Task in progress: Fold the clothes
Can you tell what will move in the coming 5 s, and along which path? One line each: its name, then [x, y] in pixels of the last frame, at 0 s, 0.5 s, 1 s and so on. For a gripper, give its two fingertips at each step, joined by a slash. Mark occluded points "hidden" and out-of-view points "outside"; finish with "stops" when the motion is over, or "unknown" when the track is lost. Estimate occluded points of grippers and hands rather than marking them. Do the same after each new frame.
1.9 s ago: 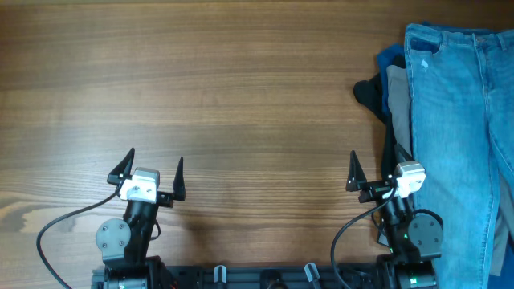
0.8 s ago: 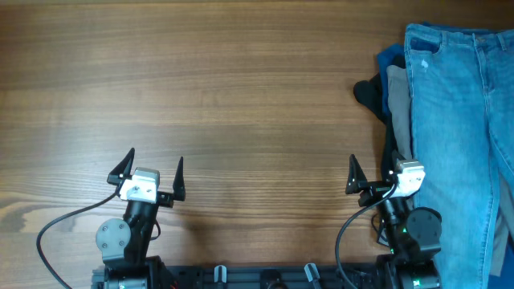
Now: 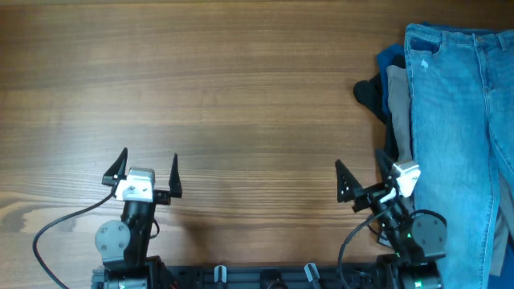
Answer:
light blue jeans: [463, 149] [463, 149] [463, 149] [463, 149] [464, 148] [465, 147] [464, 148] [463, 147] [423, 140] [304, 169] [304, 169]
robot's left gripper: [128, 149]/[173, 154] [139, 135]/[184, 148] [141, 87]/[178, 81] [146, 90]/[182, 83] [147, 90]/[182, 84] [147, 90]/[182, 83] [147, 90]/[182, 84] [147, 93]/[183, 87] [128, 86]/[170, 83] [42, 109]/[105, 95] [156, 86]/[164, 84]
robot's right gripper: [338, 161]/[373, 149] [335, 92]/[372, 91] [409, 39]/[438, 52] [403, 74]/[419, 80] [420, 72]/[421, 72] [432, 52]/[440, 54] [402, 69]/[421, 77] [415, 64]/[418, 65] [435, 25]/[435, 25] [155, 208]/[169, 173] [315, 62]/[346, 66]

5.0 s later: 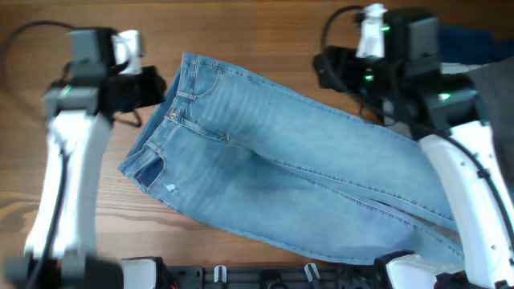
light blue jeans: [304, 169] [237, 169] [192, 168] [179, 167] [173, 166] [173, 165] [173, 165] [173, 162] [173, 156] [173, 150] [173, 150]
robot's left gripper: [156, 86]/[164, 84] [190, 113]/[190, 113] [47, 161]/[47, 159] [77, 111]/[77, 111] [102, 111]/[105, 109] [88, 133]/[88, 133] [193, 120]/[193, 120] [198, 70]/[198, 70] [151, 76]/[153, 75] [122, 102]/[127, 99] [122, 113]/[125, 110]
robot's right gripper: [315, 62]/[346, 66] [332, 76]/[361, 83] [328, 92]/[351, 96] [323, 121]/[323, 121] [314, 52]/[317, 54] [348, 45]/[364, 50] [339, 69]/[353, 74] [338, 79]/[353, 83] [335, 75]/[336, 75] [329, 46]/[329, 46] [335, 74]/[335, 75]

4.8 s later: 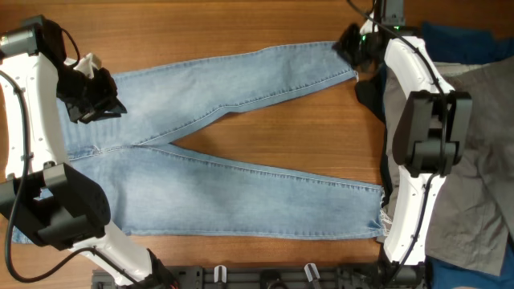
light blue jeans: [173, 150] [173, 148] [173, 147] [172, 144] [170, 140] [170, 140] [170, 140] [170, 140] [170, 141] [171, 142] [184, 137]
robot's left gripper: [122, 113]/[126, 111] [119, 112]/[125, 108] [71, 129]/[72, 128] [3, 157]/[13, 141] [11, 171]/[26, 142] [30, 238]/[32, 227] [29, 252]/[29, 237] [26, 239]/[26, 232] [26, 234]/[26, 233] [26, 234]/[26, 233] outside
robot's right gripper: [333, 49]/[337, 53] [325, 48]/[325, 49] outside [307, 184]/[312, 185] [314, 147]/[314, 147] [315, 128]/[323, 134] [325, 145]/[335, 151] [330, 149]/[340, 155] [373, 166]/[385, 180] [370, 182]/[371, 182] [411, 98]/[411, 98]

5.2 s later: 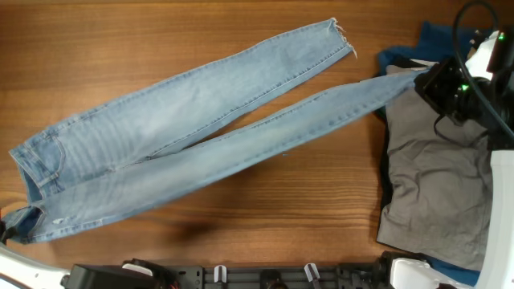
light blue jeans: [189, 135] [184, 130] [179, 125] [174, 120] [173, 120] [173, 119] [158, 128] [147, 134] [160, 125] [226, 100] [192, 116]
robot's left gripper: outside [1, 220]/[2, 219] [8, 176]/[8, 175] [5, 179]/[10, 165] [8, 191]/[28, 154] [80, 170]/[81, 169] [40, 207]/[42, 205] [25, 195]/[33, 181] [42, 182]/[51, 166] [29, 148]/[41, 132] [32, 153]/[45, 135]
robot's right gripper: [418, 79]/[418, 80] [374, 44]/[374, 44] [339, 23]/[339, 23] [324, 14]/[339, 24] [317, 51]/[346, 57] [309, 52]/[331, 57] [306, 58]/[332, 64] [304, 56]/[327, 61] [308, 62]/[309, 62] outside [192, 79]/[193, 79]

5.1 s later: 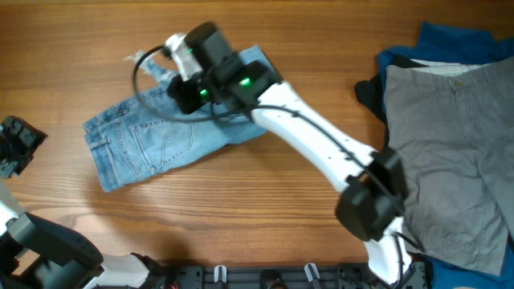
light blue jeans: [185, 120] [185, 120] [185, 120] [185, 120] [186, 120] [182, 120] [179, 121] [217, 111] [220, 111] [221, 110] [202, 96]
robot's left gripper: [32, 153]/[45, 136] [36, 153]/[49, 135] [53, 151]/[80, 119] [95, 171]/[120, 144] [103, 155]/[123, 143] [118, 165]/[119, 164] [126, 110]/[127, 109] [204, 81]/[241, 76] [175, 107]/[186, 102] [204, 140]/[204, 140] [166, 120]/[187, 103]
robot's right gripper: [170, 93]/[170, 92] [124, 129]/[135, 119] [222, 77]/[242, 71] [261, 107]/[261, 107] [261, 107]/[261, 107] [265, 118]/[265, 118] [251, 99]/[251, 99] [274, 89]/[279, 90] [236, 107]/[236, 107] [250, 120]/[251, 120] [238, 66]/[239, 65]

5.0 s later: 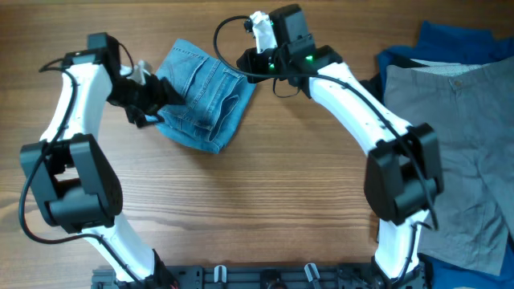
light blue jeans: [202, 96] [200, 97] [196, 99] [92, 70] [119, 62] stops
robot's left gripper: [166, 120]/[187, 103] [176, 134]/[198, 114] [179, 124]/[180, 122] [96, 94]/[97, 91] [119, 105]/[126, 79] [85, 82]/[132, 86] [89, 127]/[144, 134] [88, 127]/[143, 134] [87, 127]/[143, 134] [87, 127]/[143, 134] [97, 137]/[157, 152]
robot's right gripper: [238, 66]/[239, 65] [238, 101]/[238, 101] [237, 103]/[237, 102] [246, 74]/[246, 74] [253, 69]/[256, 69] [360, 70]/[388, 69] [390, 138]/[445, 134] [410, 117]/[478, 110] [356, 151]/[400, 142] [353, 152]/[395, 144] [353, 152]/[395, 144]

